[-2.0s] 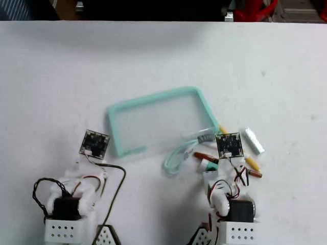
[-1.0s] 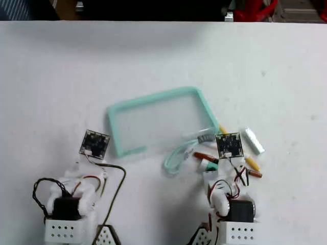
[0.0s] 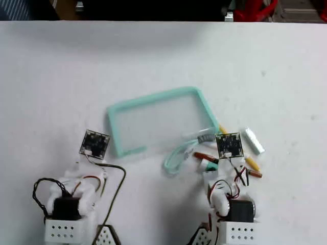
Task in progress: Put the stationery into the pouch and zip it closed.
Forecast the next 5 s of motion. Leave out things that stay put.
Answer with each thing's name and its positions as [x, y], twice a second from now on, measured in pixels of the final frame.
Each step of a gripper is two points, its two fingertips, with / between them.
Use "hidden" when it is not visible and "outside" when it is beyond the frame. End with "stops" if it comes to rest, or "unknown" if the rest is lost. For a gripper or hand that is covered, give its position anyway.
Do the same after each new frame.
left gripper: [88, 169]/[94, 171] [88, 169]/[94, 171] [88, 169]/[94, 171] [88, 169]/[94, 171] [88, 169]/[94, 171] [88, 169]/[94, 171] [87, 169]/[93, 170] [77, 166]/[83, 167] [75, 166]/[82, 167] [69, 166]/[76, 166] [71, 163]/[89, 163]
right gripper: [220, 167]/[227, 166] [220, 167]/[227, 166] [220, 167]/[227, 166] [220, 167]/[227, 166] [215, 166]/[225, 164] [207, 164]/[221, 161] [196, 163]/[215, 157] [196, 168]/[214, 160] [185, 125]/[215, 115] [188, 132]/[217, 122] [188, 136]/[216, 122]

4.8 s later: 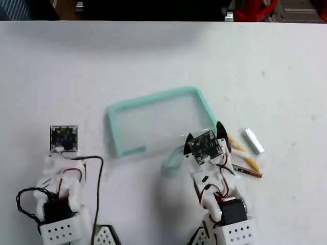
left gripper: [67, 166]/[75, 166] [76, 160]/[110, 158] [80, 165]/[95, 165] [82, 166]/[88, 168] [82, 166]/[88, 168] [77, 164]/[86, 166] [64, 146]/[79, 149] [66, 130]/[89, 137] [93, 136]/[110, 139] [98, 138]/[113, 140] [99, 139]/[113, 140]
right gripper: [190, 133]/[219, 121] [185, 140]/[211, 122] [186, 142]/[203, 126] [186, 143]/[197, 130] [186, 143]/[194, 132] [186, 143]/[199, 129] [185, 143]/[194, 134] [185, 143]/[190, 137] [186, 143]/[200, 127] [185, 143]/[193, 134] [189, 139]/[200, 131]

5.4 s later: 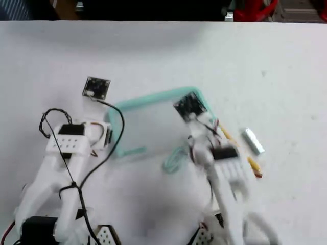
clear pouch with teal zipper: [161, 121] [160, 121] [159, 121] [163, 120] [165, 120] [165, 120] [164, 119] [160, 116] [155, 114] [147, 114] [140, 124]
teal and white glue stick: hidden [219, 171] [218, 174] [217, 174] [217, 176] stops
left gripper: [100, 139]/[114, 141] [100, 139]/[111, 140] [96, 139]/[104, 140] [100, 140]/[114, 143] [101, 140]/[118, 143] [95, 138]/[110, 139] [93, 136]/[110, 138] [92, 134]/[113, 136] [91, 132]/[115, 133] [96, 128]/[128, 134] [109, 121]/[148, 139]
right gripper: [193, 135]/[208, 125] [197, 139]/[211, 134] [199, 140]/[207, 137] [201, 140]/[208, 137] [206, 138]/[212, 136] [216, 136]/[222, 135] [221, 130]/[227, 130] [214, 121]/[220, 119] [206, 111]/[212, 109] [190, 102]/[196, 99] [167, 97]/[176, 92]

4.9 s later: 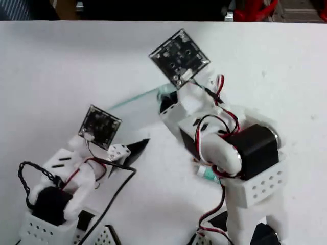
clear pouch with teal zipper: [137, 119] [150, 142] [153, 146] [151, 146] [146, 143] [139, 142] [132, 140] [125, 139] [124, 139] [124, 139] [128, 132]
left gripper: [109, 122]/[150, 139] [107, 116]/[141, 138] [99, 120]/[133, 132] [102, 123]/[135, 135] [103, 123]/[134, 136] [103, 124]/[134, 136] [103, 124]/[134, 136] [103, 124]/[134, 136] [103, 124]/[134, 136] [103, 124]/[134, 136] [104, 127]/[135, 141]
right gripper: [165, 95]/[173, 90] [174, 106]/[189, 98] [184, 151]/[200, 141] [191, 155]/[206, 147] [191, 148]/[204, 144] [188, 151]/[199, 147] [183, 156]/[194, 152] [179, 162]/[190, 158] [175, 164]/[183, 160] [178, 162]/[185, 159] [182, 148]/[188, 144]

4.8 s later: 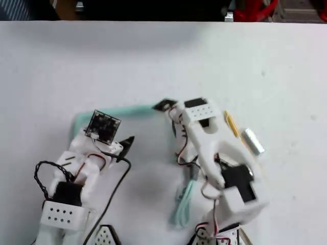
clear pouch with teal zipper: [125, 138] [130, 125] [126, 120] [133, 109] [146, 102] [146, 103] [146, 103] [144, 103] [142, 103] [139, 104] [144, 109]
left gripper: [103, 124]/[134, 136] [106, 129]/[137, 146] [112, 123]/[143, 143] [123, 114]/[144, 134] [128, 117]/[138, 125] [127, 118]/[136, 126] [126, 120]/[134, 127] [124, 120]/[133, 128] [121, 120]/[134, 131] [119, 120]/[134, 133] [117, 115]/[141, 132]
right gripper: [185, 160]/[192, 157] [174, 133]/[180, 129] [154, 123]/[160, 118] [139, 123]/[144, 118] [140, 124]/[146, 118] [150, 120]/[159, 111] [160, 115]/[172, 104] [156, 119]/[169, 105] [141, 127]/[156, 112] [126, 136]/[143, 118] [132, 127]/[142, 116]

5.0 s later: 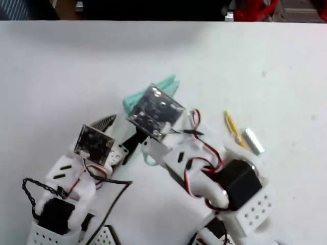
clear pouch with teal zipper: [144, 109] [135, 109] [131, 110] [130, 110] [131, 110] [129, 109] [128, 109] [126, 103] [126, 103] [127, 103] [124, 105]
left gripper: [117, 115]/[141, 132] [112, 113]/[134, 129] [114, 116]/[129, 125] [116, 119]/[128, 123] [117, 119]/[129, 123] [112, 119]/[134, 125] [105, 118]/[140, 127] [107, 117]/[120, 119] [107, 116]/[120, 117] [108, 117]/[119, 118] [106, 120]/[117, 122]
right gripper: [132, 127]/[142, 116] [119, 137]/[127, 127] [123, 115]/[129, 109] [138, 86]/[144, 82] [151, 70]/[156, 66] [150, 67]/[156, 64] [145, 69]/[150, 65] [149, 69]/[158, 65] [176, 79]/[195, 71] [193, 94]/[215, 83] [193, 123]/[209, 112]

